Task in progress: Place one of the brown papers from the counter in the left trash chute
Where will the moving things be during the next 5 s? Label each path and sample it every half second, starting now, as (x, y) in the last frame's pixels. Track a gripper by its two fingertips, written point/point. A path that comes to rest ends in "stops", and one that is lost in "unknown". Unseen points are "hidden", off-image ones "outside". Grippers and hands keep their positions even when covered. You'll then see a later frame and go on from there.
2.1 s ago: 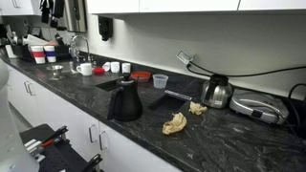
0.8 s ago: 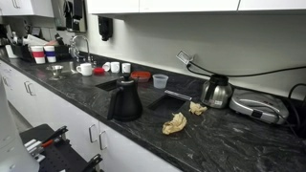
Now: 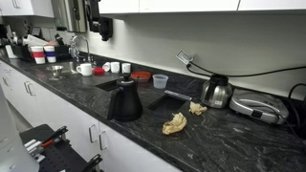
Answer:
gripper: (96, 32)/(92, 31) (131, 38)/(130, 39) (134, 38)/(133, 39) (136, 46)/(138, 47) (149, 64)/(158, 63) (158, 69)/(171, 68) (158, 68)/(171, 68) (161, 70)/(175, 70) (167, 86)/(182, 84) (170, 104)/(185, 101) (171, 104)/(186, 101)

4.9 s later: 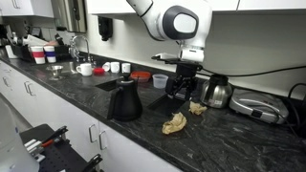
crumpled brown paper: (175, 124) (175, 124) (174, 125) (173, 126) (172, 127) (172, 125) (173, 117) (165, 98) (158, 78) (145, 66) (136, 65)
gripper: (172, 104)/(186, 100) (171, 111)/(185, 108) (168, 120)/(182, 116) (165, 126)/(178, 123) (169, 127)/(177, 125) (174, 125)/(174, 125) (177, 118)/(178, 118) (176, 95)/(177, 94) (166, 73)/(167, 73) (143, 65)/(143, 65) (137, 65)/(137, 65)

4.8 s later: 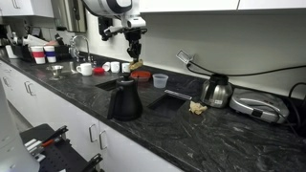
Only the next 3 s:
crumpled brown paper: (136, 65) (136, 65) (119, 64) (100, 62) (99, 67) (102, 73) (109, 77)
gripper: (137, 64)/(137, 64) (137, 65)/(137, 65) (118, 59)/(119, 58) (100, 60)/(100, 60) (95, 67)/(95, 67) (103, 73)/(103, 73) (108, 77)/(108, 75)

